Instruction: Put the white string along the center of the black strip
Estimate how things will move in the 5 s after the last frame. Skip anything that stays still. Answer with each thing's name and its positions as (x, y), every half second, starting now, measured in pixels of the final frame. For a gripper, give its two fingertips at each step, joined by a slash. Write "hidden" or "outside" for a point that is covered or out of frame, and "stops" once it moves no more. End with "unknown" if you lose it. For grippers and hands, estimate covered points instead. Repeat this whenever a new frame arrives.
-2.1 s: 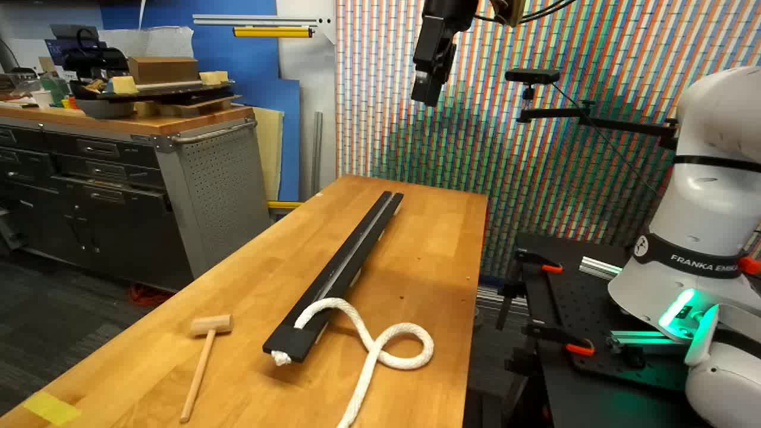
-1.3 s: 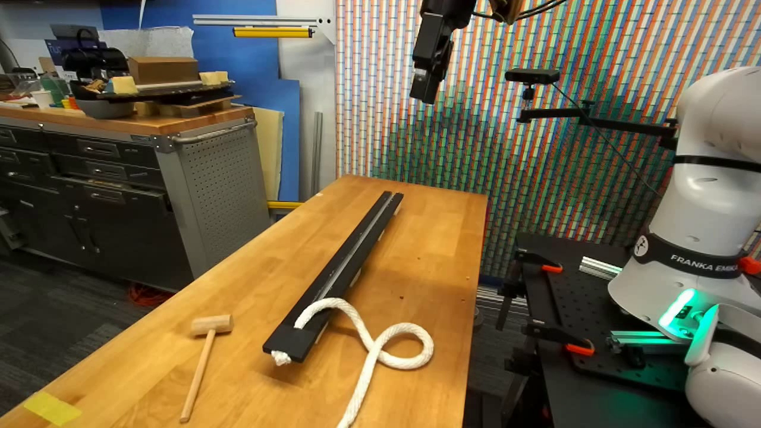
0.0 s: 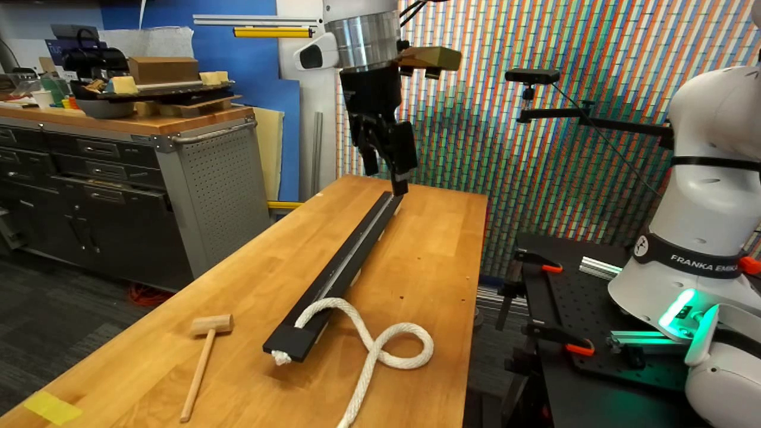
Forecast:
gripper: (372, 174)/(399, 193) (362, 194)/(398, 213) (362, 194)/(398, 213) (346, 248)/(389, 269) (332, 333)/(382, 355) (330, 362)/(378, 380) (325, 373)/(373, 392) (333, 378)/(379, 399) (341, 388)/(377, 407) (347, 396)/(357, 403) (342, 384)/(346, 389)

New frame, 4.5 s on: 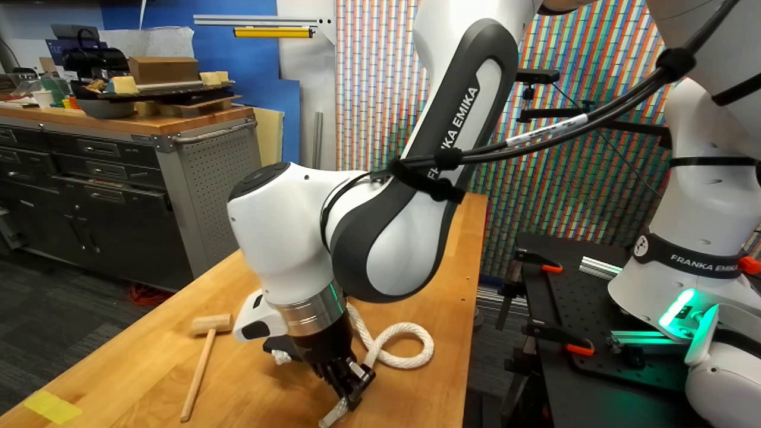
white rope: (365, 346) (365, 338) (364, 331) (364, 321) (367, 304) (368, 292) (369, 290) (367, 284) (360, 273) (353, 269) (347, 267)
gripper: (348, 397)/(356, 403) (341, 381)/(346, 386) (339, 330)/(341, 335) (340, 289)/(339, 292) (350, 249)/(348, 251) (366, 222)/(363, 223) (368, 222)/(365, 223) (371, 219)/(368, 220) (375, 187)/(371, 187) (382, 180)/(378, 180) (385, 171)/(381, 170)

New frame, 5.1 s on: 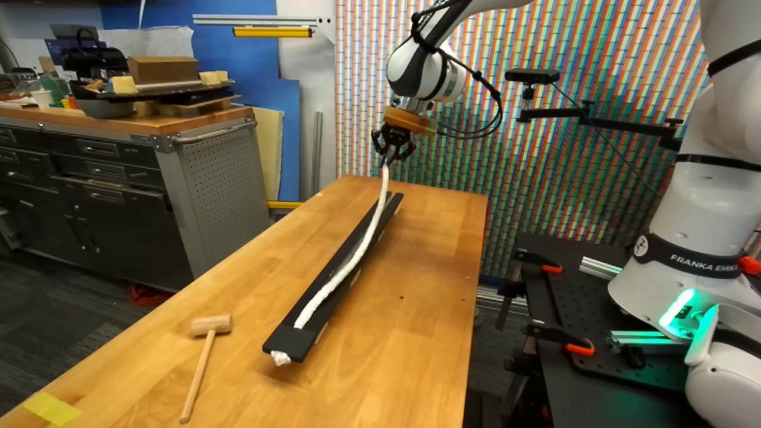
gripper: (386, 168)/(382, 167) (385, 174)/(381, 172) (386, 194)/(381, 193) (397, 193)/(393, 193) (395, 194)/(391, 193) (390, 197)/(386, 196) (393, 200)/(389, 199) (397, 199)/(394, 199) (397, 198)/(393, 198) (401, 194)/(384, 192) (404, 190)/(378, 187)

